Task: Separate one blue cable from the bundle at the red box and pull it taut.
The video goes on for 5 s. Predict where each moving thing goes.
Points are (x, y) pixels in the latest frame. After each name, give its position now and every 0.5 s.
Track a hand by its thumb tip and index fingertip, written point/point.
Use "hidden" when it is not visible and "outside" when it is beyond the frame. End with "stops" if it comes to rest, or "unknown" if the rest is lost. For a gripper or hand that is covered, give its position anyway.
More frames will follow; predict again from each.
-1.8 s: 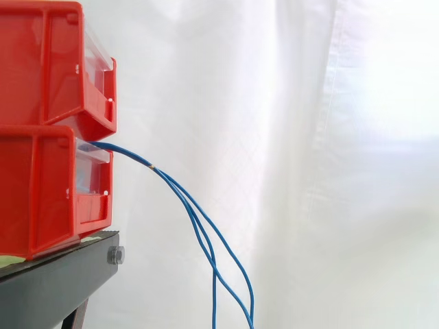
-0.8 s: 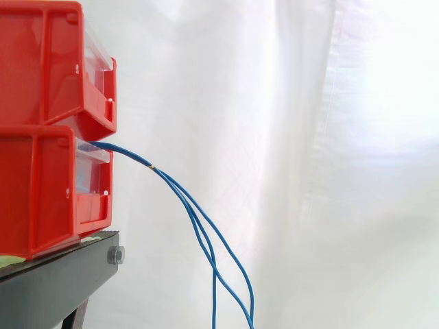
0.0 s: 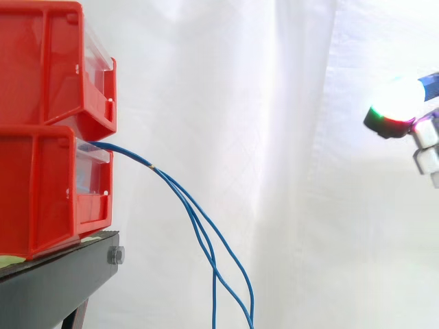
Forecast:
five-fingered robot hand: (438, 0)/(396, 93) (409, 62)/(322, 146) (371, 85)/(292, 160) (352, 109)/(278, 179) (333, 133)/(263, 197) (309, 160)/(238, 219) (285, 187)/(213, 241) (261, 214)/(188, 263) (241, 215)/(165, 265) (221, 216)/(141, 266) (213, 212)/(128, 264)

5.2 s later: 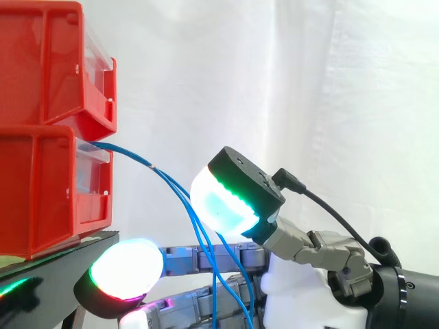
blue cable with yellow marker: (200, 209) (200, 209) (200, 209) (200, 209) (200, 209) (200, 209) (200, 209) (202, 209) (204, 208) (206, 207) (208, 206)
plain blue cable: (194, 215) (194, 215) (194, 215) (194, 215) (194, 215) (194, 215) (194, 215) (197, 214) (199, 212) (202, 211) (204, 210)
plain blue cable: (192, 219) (192, 219) (192, 219) (192, 219) (192, 219) (192, 219) (192, 219) (194, 218) (197, 217) (201, 217) (204, 216)
five-fingered robot hand: (213, 210)/(126, 262) (217, 175)/(133, 223) (213, 177)/(140, 217) (212, 180)/(148, 214) (217, 188)/(157, 219) (220, 187)/(160, 217) (217, 176)/(159, 206) (213, 178)/(160, 200) (209, 180)/(160, 195) (205, 177)/(162, 192) (201, 174)/(164, 189)

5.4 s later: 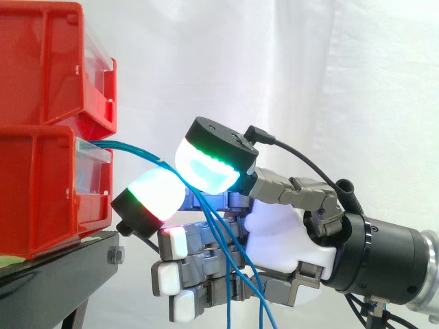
blue cable with yellow marker: (210, 206) (211, 205) (213, 204) (215, 203) (216, 202) (214, 206) (221, 201) (225, 195) (223, 195) (221, 195) (218, 196)
plain blue cable: (206, 209) (208, 208) (209, 207) (212, 206) (213, 206) (212, 208) (218, 200) (221, 194) (220, 195) (219, 195) (215, 199)
plain blue cable: (207, 215) (210, 215) (212, 214) (215, 213) (216, 213) (216, 216) (222, 207) (225, 199) (223, 199) (221, 199) (216, 202)
five-fingered robot hand: (198, 172)/(165, 187) (197, 169)/(167, 186) (196, 166)/(168, 184) (199, 165)/(170, 182) (200, 166)/(173, 184) (200, 172)/(175, 191) (203, 164)/(178, 184) (206, 152)/(182, 177) (207, 145)/(185, 177) (207, 138)/(187, 177) (203, 147)/(182, 189)

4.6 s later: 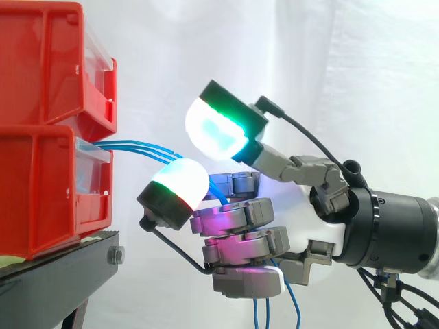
blue cable with yellow marker: (221, 195) (217, 196) (213, 198) (218, 191) (222, 186) (225, 183) stops
plain blue cable: (219, 195) (214, 199) (210, 204) (218, 197) (224, 193) (224, 191) (224, 189) (223, 192) stops
plain blue cable: (221, 199) (214, 203) (208, 206) (214, 202) (218, 198) (221, 194) (223, 191) (222, 194) stops
five-fingered robot hand: (207, 136)/(188, 177) (202, 150)/(181, 193) (197, 164)/(174, 208) (208, 153)/(185, 198) (217, 147)/(192, 192) (224, 148)/(196, 192) (230, 150)/(200, 192) (229, 155)/(199, 197) (228, 160)/(199, 202) (226, 163)/(197, 204) (222, 158)/(192, 198)

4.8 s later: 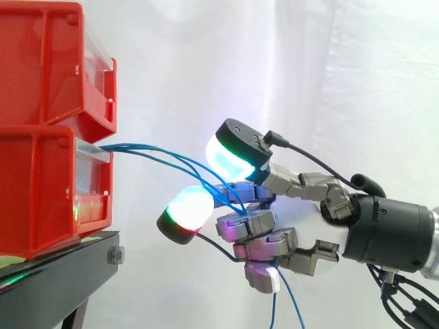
blue cable with yellow marker: (225, 183) (225, 175) (224, 167) (222, 157) (222, 141) (221, 138) (221, 138) (221, 136) (220, 137) (217, 135) (215, 133)
plain blue cable: (221, 195) (223, 190) (226, 182) (229, 169) (232, 153) (232, 150) (232, 150) (232, 150) (232, 148) (233, 147) (234, 144)
plain blue cable: (220, 198) (222, 191) (224, 182) (227, 170) (229, 154) (229, 151) (231, 153) (235, 155) (235, 152) stops
five-fingered robot hand: (224, 162)/(195, 203) (218, 151)/(189, 191) (212, 144)/(186, 177) (209, 139)/(187, 161) (219, 124)/(192, 147) (215, 107)/(194, 147) (216, 128)/(195, 146) (218, 111)/(195, 144) (211, 116)/(196, 145) (216, 132)/(195, 142) (217, 110)/(193, 139)

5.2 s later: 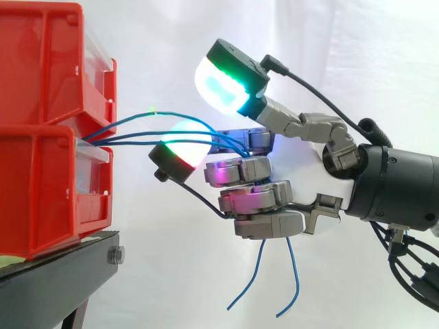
blue cable with yellow marker: (215, 132) (215, 132) (212, 129) (211, 130) (215, 148) (233, 161) (256, 129) (263, 117) (268, 113) (269, 117) (269, 118)
plain blue cable: (235, 141) (235, 136) (208, 171) (189, 200) (203, 201) (207, 201) (209, 196) stops
plain blue cable: (235, 149) (235, 146) (202, 181) (176, 210) (182, 215) (197, 214) (204, 211) stops
five-fingered robot hand: (215, 92)/(193, 138) (208, 112)/(193, 138) (208, 111)/(191, 133) (209, 114)/(189, 133) (217, 134)/(199, 154) (248, 153)/(232, 177) (290, 126)/(275, 152) (303, 116)/(289, 140) (312, 113)/(300, 135) (315, 117)/(303, 140) (315, 117)/(304, 141)

